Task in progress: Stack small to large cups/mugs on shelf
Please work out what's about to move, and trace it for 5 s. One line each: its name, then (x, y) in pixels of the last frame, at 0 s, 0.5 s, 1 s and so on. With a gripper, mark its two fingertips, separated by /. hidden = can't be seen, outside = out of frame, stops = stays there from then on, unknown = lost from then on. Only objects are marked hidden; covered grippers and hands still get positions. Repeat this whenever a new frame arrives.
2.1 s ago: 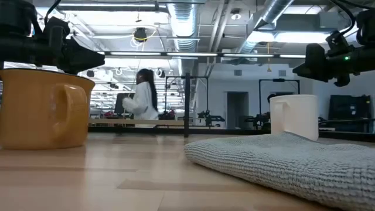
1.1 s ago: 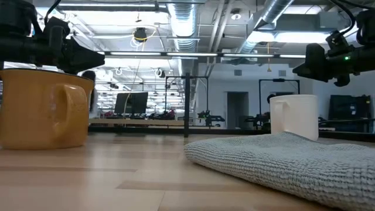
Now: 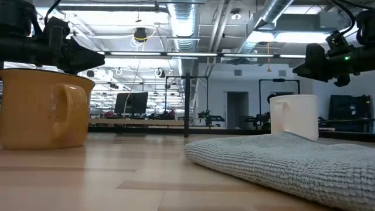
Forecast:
robot's right gripper: (295, 71)/(300, 74) (295, 71)/(300, 74) (295, 71)/(300, 74) (295, 71)/(300, 74) (295, 71)/(300, 74) (295, 71)/(300, 74) (295, 71)/(300, 74) (295, 72)/(300, 74) (295, 72)/(300, 74) (295, 69)/(300, 70) (292, 57)/(296, 60)

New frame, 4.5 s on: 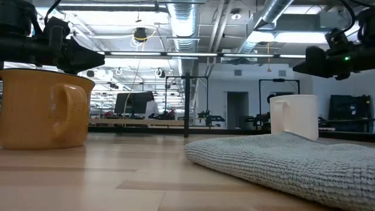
robot's right gripper: (295, 69)/(300, 70) (292, 57)/(296, 60) (295, 31)/(298, 35) (279, 17)/(281, 22) (268, 15)/(269, 20) outside/(264, 6) (257, 23)/(260, 27) (263, 47)/(266, 49) (273, 71)/(277, 72) (280, 94)/(286, 94) (275, 100)/(280, 100)

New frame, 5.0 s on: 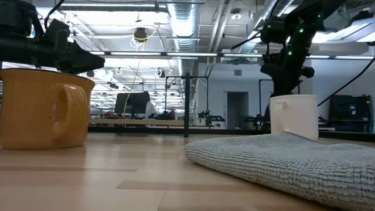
robot's right gripper: (275, 100)/(280, 100) (274, 99)/(280, 99) (274, 100)/(279, 100) (273, 101)/(279, 101) (278, 103)/(283, 103) (282, 105)/(287, 104) (284, 105)/(287, 105) (282, 104)/(284, 104) (283, 105)/(285, 104) (280, 117)/(282, 116) (280, 115)/(281, 115)

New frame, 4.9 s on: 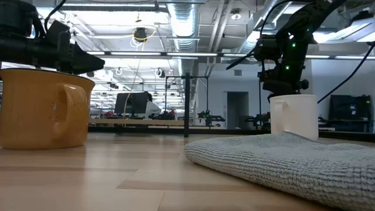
teal and brown glazed mug: hidden (273, 96) (250, 68) (225, 56) (191, 71) (177, 89) (168, 106) (166, 110) stops
robot's right gripper: (280, 116)/(281, 115) (262, 91)/(263, 91) (238, 56)/(239, 56) (216, 47)/(217, 48) (181, 58)/(181, 59) (166, 87)/(166, 88) (158, 97)/(159, 99) (153, 80)/(158, 88) (166, 38)/(170, 45) (207, 6)/(209, 10) (241, 10)/(242, 14)

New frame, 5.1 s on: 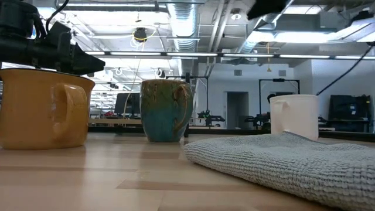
robot's left gripper: (103, 69)/(104, 65) (103, 69)/(104, 65) (103, 68)/(104, 65) (103, 68)/(104, 65) (103, 42)/(102, 37) (102, 37)/(101, 30) (102, 36)/(99, 25) (113, 47)/(109, 35) (121, 40)/(110, 26) (131, 37)/(122, 21) (150, 62)/(150, 50)
robot's right gripper: (248, 16)/(249, 19) (268, 35)/(269, 38) (280, 51)/(280, 55) (285, 54)/(285, 58) stops

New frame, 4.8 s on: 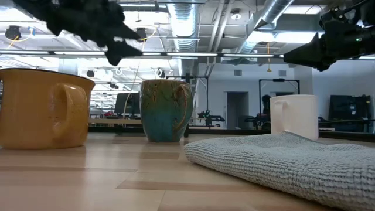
teal and brown glazed mug: (166, 110) (166, 110) (166, 110) (166, 110) (166, 110) (165, 109) (159, 106) (162, 98) (156, 90) (150, 79) (156, 73)
robot's left gripper: (143, 54)/(140, 40) (156, 70)/(159, 61) (156, 90)/(159, 83) (156, 99)/(158, 93) (156, 99)/(159, 92) (158, 101)/(160, 97) (159, 116)/(160, 113) (160, 111)/(160, 110) (156, 95)/(156, 95) (152, 82)/(152, 82) (160, 76)/(160, 76)

